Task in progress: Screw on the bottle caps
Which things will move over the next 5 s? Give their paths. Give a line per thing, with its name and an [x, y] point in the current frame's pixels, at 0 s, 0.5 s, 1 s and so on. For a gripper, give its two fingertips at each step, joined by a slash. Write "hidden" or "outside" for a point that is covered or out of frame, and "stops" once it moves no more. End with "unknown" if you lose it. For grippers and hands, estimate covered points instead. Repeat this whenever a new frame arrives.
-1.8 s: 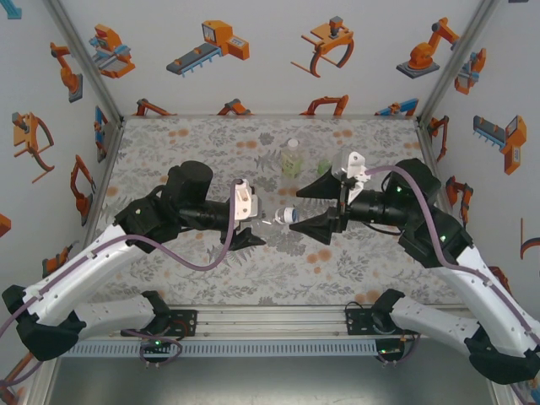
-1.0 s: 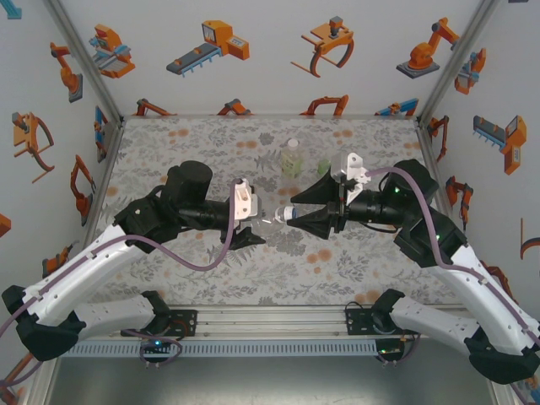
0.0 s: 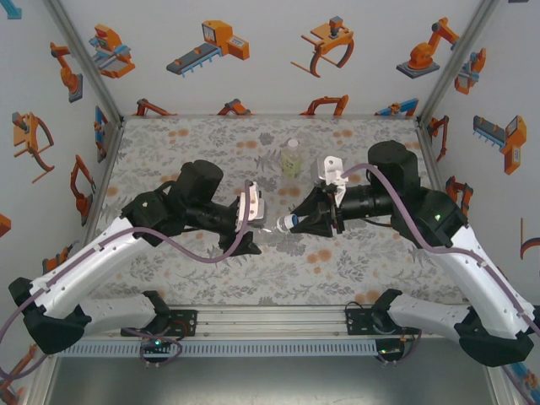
robot's right gripper: [288, 219]/[287, 206] [286, 227]/[285, 213] [284, 226]/[283, 212] [278, 212]/[283, 206] [285, 209]/[291, 216] [284, 195]/[300, 210] [293, 213]/[304, 192] [284, 230]/[281, 209] [282, 226]/[280, 212] [281, 204]/[287, 200] [290, 201]/[298, 213]

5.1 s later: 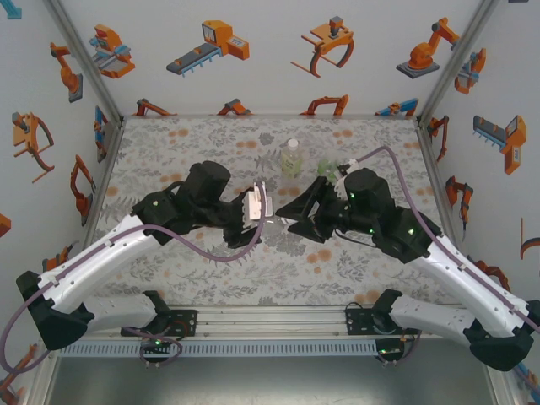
robot's left gripper: [269, 214]/[271, 235] [275, 211]/[276, 232] [272, 218]/[272, 239] [270, 219]/[270, 240] [270, 220]/[270, 241] [266, 217]/[268, 238] [264, 213]/[267, 234] [271, 218]/[272, 239] [271, 222]/[271, 243] [269, 225]/[269, 245] [266, 214]/[268, 235]
robot's right gripper: [288, 199]/[297, 212] [292, 182]/[301, 189] [292, 205]/[297, 181] [289, 223]/[287, 201] [284, 223]/[282, 208] [284, 201]/[290, 198] [290, 193]/[297, 202] [291, 205]/[299, 187] [285, 225]/[283, 207] [283, 218]/[283, 210] [289, 193]/[295, 192]

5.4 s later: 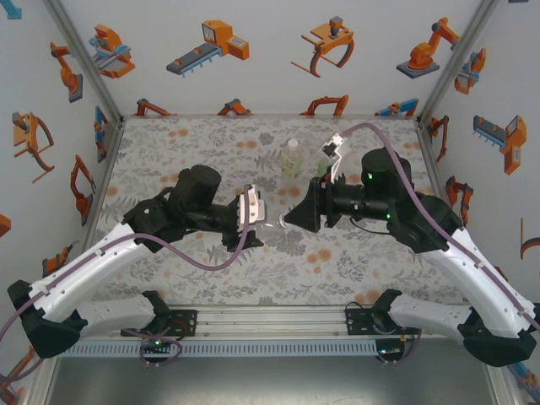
clear plastic bottle: [255, 229] [256, 233] [255, 233] [253, 228] [254, 227] [255, 232] [254, 233] [253, 231] [250, 227] [257, 217] [281, 201]
blue and white bottle cap: [288, 220] [290, 224] [289, 223] [287, 216] [288, 215] [289, 222] [288, 224] [286, 222] [283, 215] [287, 199] [293, 182]
robot's left gripper: [270, 217]/[271, 238] [272, 223]/[271, 245] [272, 222]/[271, 244] [265, 211]/[268, 232] [269, 215]/[271, 236] [271, 223]/[271, 244] [271, 225]/[270, 246] [270, 225]/[269, 246] [263, 215]/[266, 235] [262, 202]/[268, 239] [244, 199]/[259, 231]
robot's right gripper: [286, 198]/[297, 191] [284, 228]/[284, 209] [282, 221]/[283, 209] [285, 194]/[291, 200] [286, 185]/[301, 185] [286, 227]/[285, 199] [282, 230]/[280, 209] [281, 221]/[282, 209] [286, 192]/[292, 197] [286, 182]/[293, 188] [291, 167]/[301, 166]

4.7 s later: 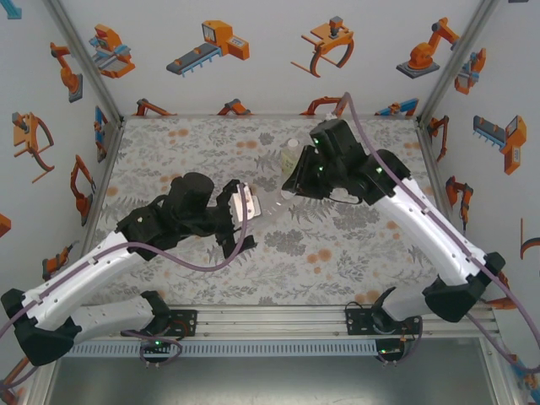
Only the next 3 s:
clear plastic bottle: [262, 212] [294, 193] stops
blue and white bottle cap: [290, 190] [294, 176] stops
robot's left gripper: [255, 202]/[264, 238] [240, 200]/[256, 231] [235, 200]/[252, 230] [226, 196]/[246, 223] [189, 194]/[216, 208] [170, 197]/[198, 201] [162, 195]/[188, 195]
robot's right gripper: [291, 171]/[300, 175] [291, 162]/[301, 161] [289, 163]/[298, 162] [289, 155]/[318, 153] [351, 187]/[383, 187] [361, 199]/[390, 201] [365, 190]/[393, 193]

